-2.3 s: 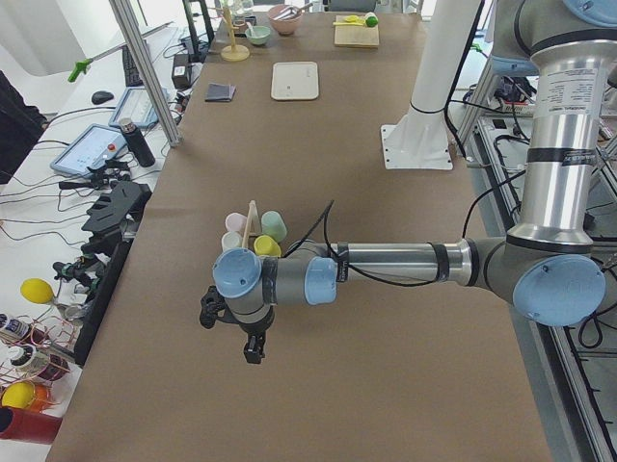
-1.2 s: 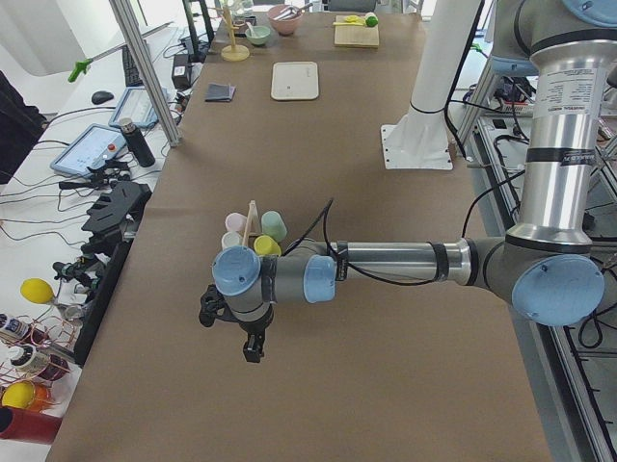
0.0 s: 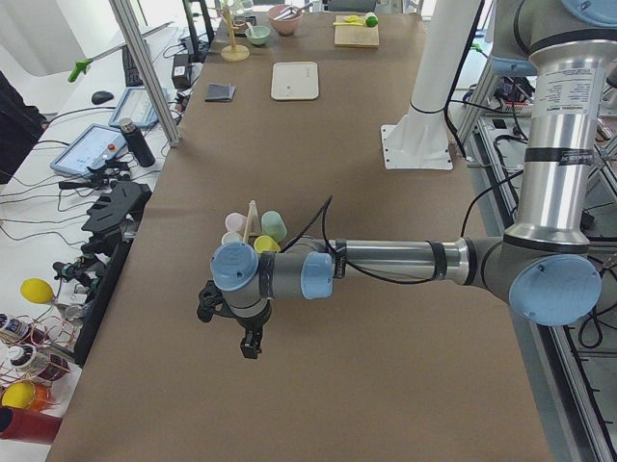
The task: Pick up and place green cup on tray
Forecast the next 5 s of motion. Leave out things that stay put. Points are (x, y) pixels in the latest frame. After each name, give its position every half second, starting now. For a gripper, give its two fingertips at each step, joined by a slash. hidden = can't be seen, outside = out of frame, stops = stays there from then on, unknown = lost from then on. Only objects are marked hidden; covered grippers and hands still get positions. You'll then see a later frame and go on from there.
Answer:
robot's left gripper: (259, 351)/(267, 315) (251, 320)/(264, 289) (263, 267)/(279, 242) (285, 215)/(301, 194) (307, 204)/(326, 186) (304, 196)/(329, 189) (309, 188)/(335, 192) (321, 195)/(344, 208) (321, 195)/(340, 215) (318, 199)/(332, 222) (318, 210)/(330, 232)
robot's right gripper: (329, 12)/(332, 3) (327, 12)/(329, 4) (325, 12)/(327, 4) (323, 18)/(324, 11) (313, 37)/(314, 31) (303, 54)/(304, 48) (301, 62)/(303, 56) (301, 66)/(302, 62) (301, 66)/(301, 64) stops

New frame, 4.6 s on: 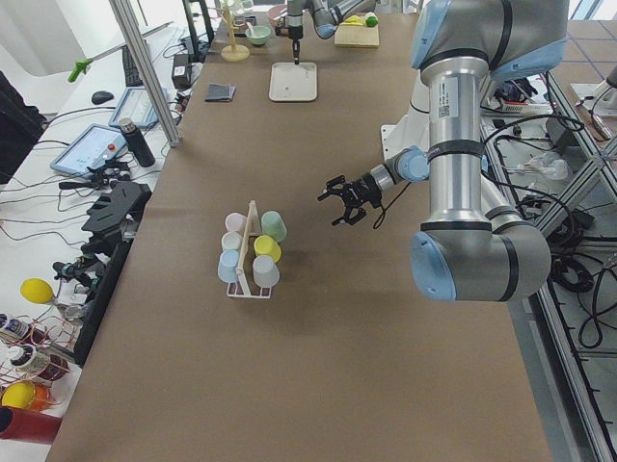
cream tray: (293, 82) (294, 87) (297, 103) (300, 127) (298, 140) (295, 147) stops
robot's left gripper: (318, 200)/(331, 223) (318, 212)/(330, 234) (315, 217)/(325, 239) (312, 210)/(319, 232) (311, 211)/(316, 231) (307, 212)/(311, 232) (296, 211)/(302, 232) (289, 208)/(294, 229) (285, 209)/(291, 230) stops
robot's right gripper: (301, 65)/(301, 65) (298, 66)/(297, 66) (301, 79)/(301, 79) (307, 105)/(307, 104) (305, 115)/(305, 115) (301, 121)/(301, 120) (296, 113)/(296, 109) (282, 71)/(282, 64) (296, 31)/(291, 24) (320, 9)/(317, 2) (325, 3)/outside

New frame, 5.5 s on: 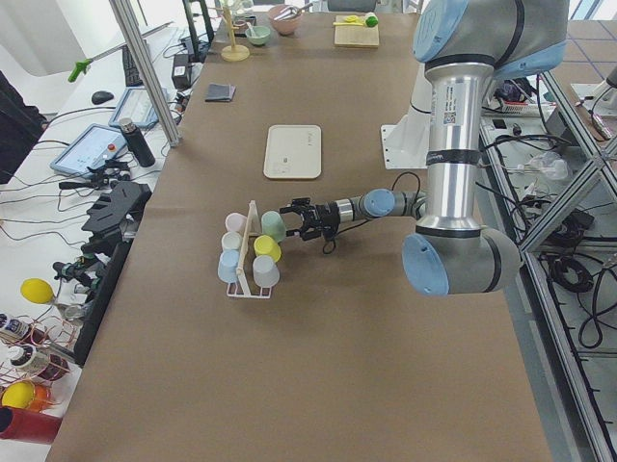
green cup: (274, 226) (273, 227) (273, 227) (273, 227) (272, 228) (271, 229) (270, 227) (269, 222) (269, 219) (266, 212) (262, 205)
robot's left gripper: (280, 212)/(285, 233) (277, 216)/(283, 237) (274, 217)/(281, 238) (272, 217)/(279, 238) (269, 218)/(277, 238) (267, 221)/(273, 237) (267, 218)/(272, 234) (267, 212)/(272, 228) (266, 207)/(271, 223) (263, 201)/(268, 217) (258, 193)/(263, 209)

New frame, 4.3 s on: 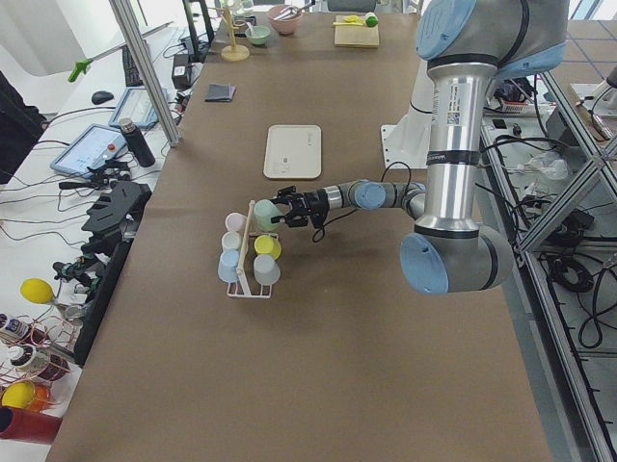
green cup: (268, 215) (264, 208) (260, 200) (262, 186) (264, 172) (271, 169) (279, 167) (289, 170) (292, 161) (289, 147) (284, 131)
robot's left gripper: (265, 204)/(270, 220) (260, 198)/(265, 213) (259, 189)/(263, 204) (257, 175)/(262, 193) (257, 163)/(263, 182) (263, 156)/(272, 175) (269, 156)/(282, 169) (282, 171)/(297, 175) (285, 168)/(301, 168) (289, 151)/(303, 148) (285, 136)/(298, 130)

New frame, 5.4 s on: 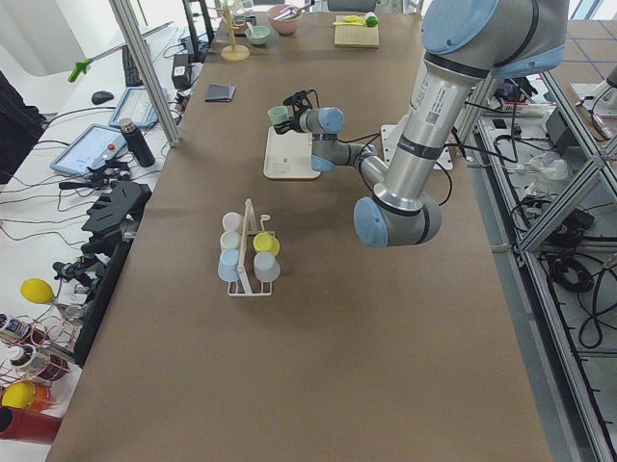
green cup: (280, 119) (283, 127) (286, 134) (289, 137) (292, 138) (294, 139) (294, 141) (295, 143) stops
robot's left gripper: (277, 128)/(290, 121) (276, 134)/(288, 128) (283, 142)/(295, 135) (285, 144)/(297, 138) (289, 145)/(301, 138) (291, 146)/(303, 139) (291, 148)/(303, 141) (290, 148)/(306, 139) (295, 148)/(313, 137) (296, 143)/(315, 131) (274, 133)/(293, 122)

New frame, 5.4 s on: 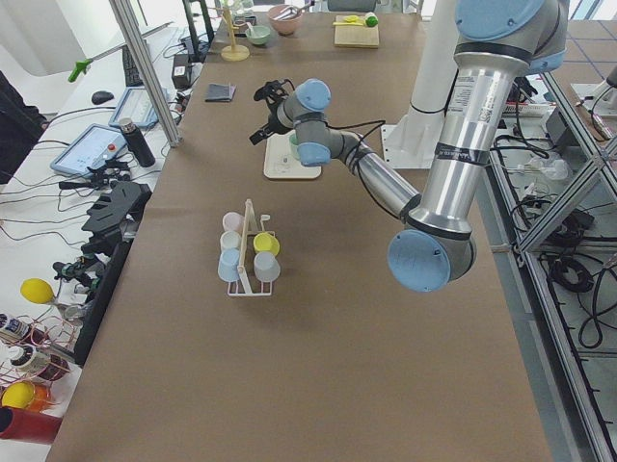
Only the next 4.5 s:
robot's left gripper: (251, 142)/(271, 130) (220, 155)/(240, 134) (191, 219)/(213, 194) (208, 300)/(228, 267) (257, 350)/(268, 312) (248, 376)/(258, 337) (241, 353)/(247, 317) stops

